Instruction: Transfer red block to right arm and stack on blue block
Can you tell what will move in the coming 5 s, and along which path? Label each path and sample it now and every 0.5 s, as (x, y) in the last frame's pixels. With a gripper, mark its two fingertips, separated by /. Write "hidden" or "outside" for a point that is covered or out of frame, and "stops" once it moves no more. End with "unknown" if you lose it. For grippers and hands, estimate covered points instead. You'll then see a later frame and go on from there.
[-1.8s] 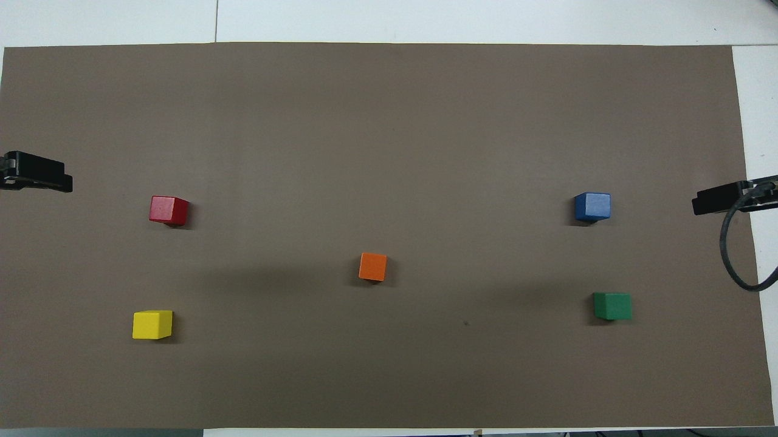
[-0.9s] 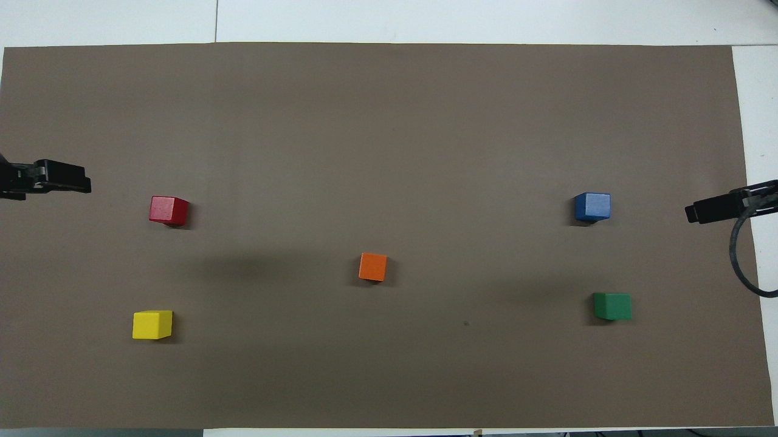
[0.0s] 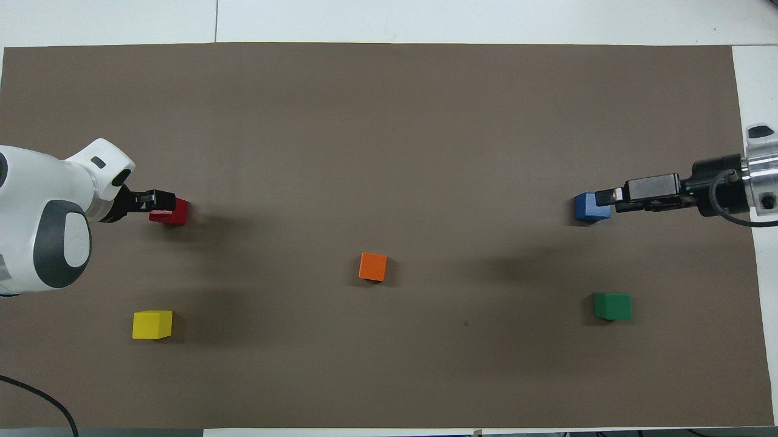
red block: (169, 210) (168, 210) (159, 204) (210, 213) (270, 222) (339, 227) (374, 221) (382, 218) (381, 220) (380, 214) (378, 199)
robot's left gripper: (167, 204)/(122, 209) (184, 208)/(143, 212) (169, 199)/(144, 204) (210, 187)/(189, 211) (275, 205)/(262, 242) (349, 205)/(346, 243) (372, 198)/(379, 234) (376, 203)/(386, 238) (375, 203)/(386, 238) (303, 158)/(324, 219) (167, 117)/(177, 181)
robot's right gripper: (613, 205)/(595, 198) (544, 196)/(545, 184) (459, 195)/(472, 181) (418, 207)/(446, 192) (402, 217)/(443, 198) (370, 223)/(412, 202) (369, 223)/(411, 202) (364, 225)/(399, 207) (363, 224)/(388, 211) (364, 216)/(389, 203) (358, 200)/(380, 187)

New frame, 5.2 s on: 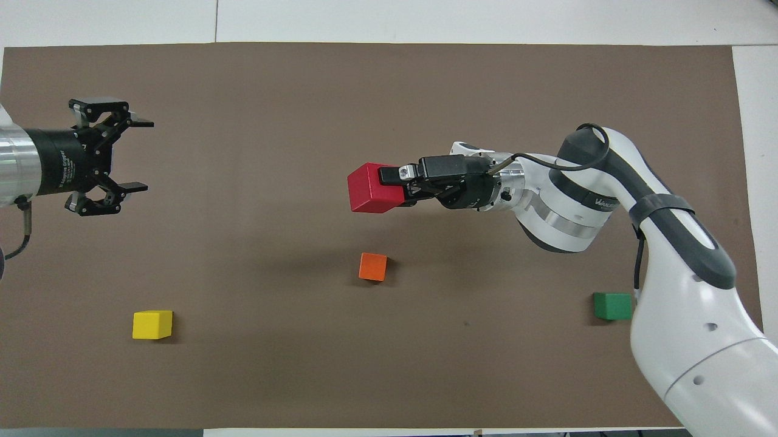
red block: (376, 188) (404, 187) (457, 210) (529, 210) (585, 206) (592, 204) (598, 205) (603, 202) stops
robot's left gripper: (143, 124)/(138, 182) (122, 136)/(83, 179) (75, 169)/(7, 183) (92, 183)/(24, 194) (76, 200)/(7, 210) (88, 194)/(20, 201) (90, 193)/(24, 201) stops
robot's right gripper: (361, 190)/(379, 176) (395, 190)/(398, 176) (457, 213)/(444, 207) (539, 205)/(512, 205) (600, 196)/(567, 197) (608, 198)/(577, 199) (613, 202)/(583, 201) (617, 197)/(588, 197) (621, 197)/(593, 196) (622, 197)/(594, 196) (636, 196)/(589, 194)

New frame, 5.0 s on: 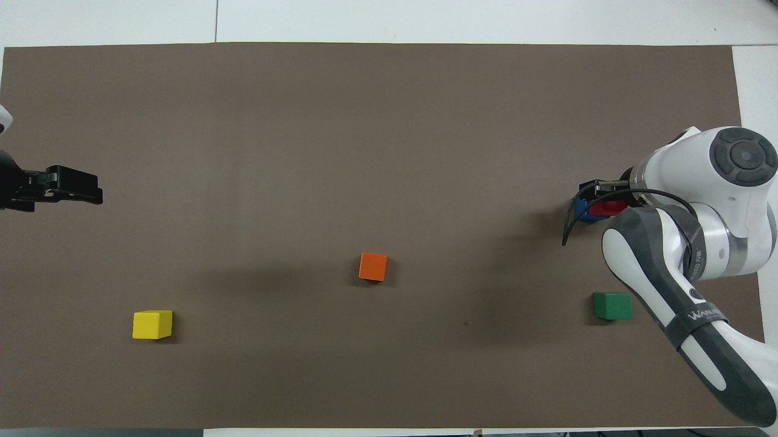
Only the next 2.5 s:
robot's right gripper: (636, 196)/(588, 194) (670, 177)/(615, 180) (708, 180)/(646, 185) (752, 197)/(685, 201) (774, 195)/(706, 197) (769, 203)/(702, 206)

